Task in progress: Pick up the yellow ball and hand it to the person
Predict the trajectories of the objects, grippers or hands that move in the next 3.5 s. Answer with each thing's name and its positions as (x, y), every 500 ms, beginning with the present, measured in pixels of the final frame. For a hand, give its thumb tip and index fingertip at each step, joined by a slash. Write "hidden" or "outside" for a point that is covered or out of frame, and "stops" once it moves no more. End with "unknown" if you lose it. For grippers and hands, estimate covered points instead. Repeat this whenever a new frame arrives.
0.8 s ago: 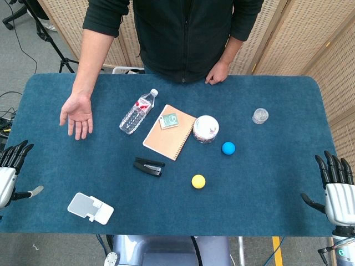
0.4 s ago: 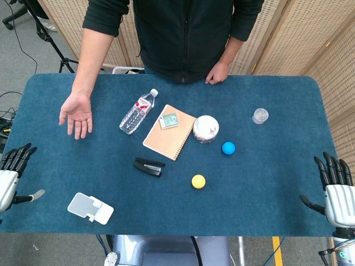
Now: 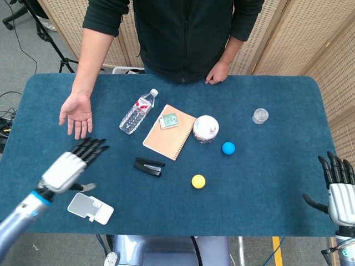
yellow ball: (199, 182) (199, 182) (199, 182) (200, 181) (184, 158) (125, 131) (84, 127) (75, 126)
left robot hand: (95, 185)/(109, 146) (153, 189)/(179, 162) (183, 191)/(211, 171) (192, 188)/(212, 175) (177, 166)/(192, 154) (122, 139)/(131, 126) (84, 136)/(91, 121) (77, 140)/(82, 105)
right robot hand: (303, 195)/(319, 156) (309, 193)/(327, 154) (313, 191)/(332, 153) (314, 191)/(332, 153) (311, 192)/(329, 154) (306, 193)/(323, 154) (303, 194)/(318, 155) (303, 194)/(318, 156)

